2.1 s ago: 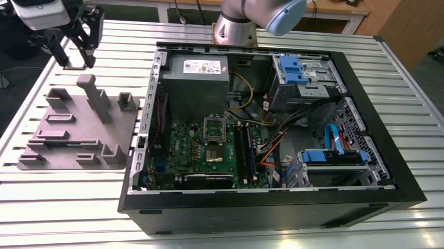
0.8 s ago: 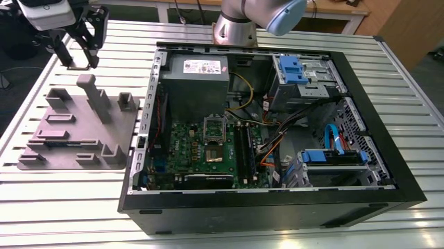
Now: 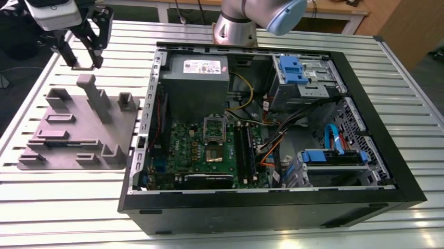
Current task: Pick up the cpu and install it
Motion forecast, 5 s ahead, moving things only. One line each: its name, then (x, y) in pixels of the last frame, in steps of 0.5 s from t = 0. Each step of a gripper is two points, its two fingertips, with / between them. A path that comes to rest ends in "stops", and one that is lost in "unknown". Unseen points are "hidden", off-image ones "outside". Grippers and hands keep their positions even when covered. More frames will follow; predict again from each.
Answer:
square silver CPU chip: (83, 64) (86, 64) (89, 64) (92, 64) (95, 64) (98, 64) (100, 64) (103, 64) (106, 65) (109, 65) (112, 65)
gripper: (100, 70)/(77, 70) (102, 70)/(79, 70) (105, 70)/(82, 70) (108, 70)/(85, 70) (110, 70)/(87, 70) (112, 70)/(90, 70) (114, 70)/(92, 70) (116, 70)/(94, 70) (118, 70)/(95, 70) (121, 70)/(99, 70) (127, 70)/(104, 70)

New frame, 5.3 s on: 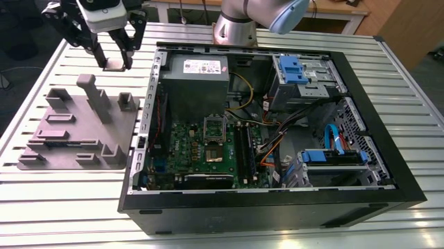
square silver CPU chip: (114, 65) (119, 65) (124, 65) (129, 66) (137, 66) (144, 66) (152, 67) (156, 67) stops
gripper: (130, 70)/(107, 70) (134, 71)/(112, 70) (139, 71)/(116, 70) (144, 71)/(122, 70) (149, 71)/(127, 71) (157, 72)/(135, 71) (165, 72)/(144, 71) (169, 72)/(147, 71) stops

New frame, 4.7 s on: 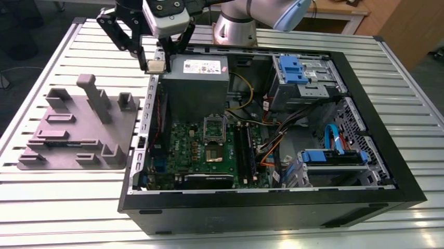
square silver CPU chip: (156, 67) (156, 70) (158, 72) (162, 72) (166, 72) (170, 73) (173, 73) (177, 73) (180, 73) stops
gripper: (169, 72)/(147, 72) (169, 76)/(147, 75) (170, 77)/(148, 77) (175, 77)/(153, 77) (179, 77)/(157, 77) (183, 77)/(161, 77) (187, 77)/(165, 77) (192, 78)/(170, 77) stops

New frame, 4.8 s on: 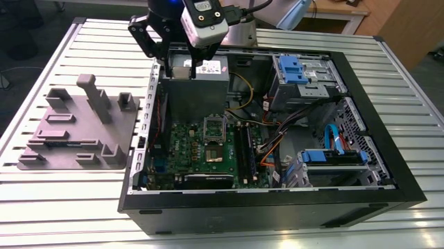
square silver CPU chip: (181, 73) (184, 73) (189, 74) (194, 74) (197, 75) (198, 79) (204, 80) (211, 81) (216, 81) stops
gripper: (193, 78)/(172, 77) (196, 78)/(174, 77) (201, 78)/(179, 77) (206, 78)/(185, 77) (209, 79)/(188, 78) (209, 82)/(188, 82) (215, 84)/(194, 84) (222, 85)/(202, 85) (229, 85)/(208, 85) stops

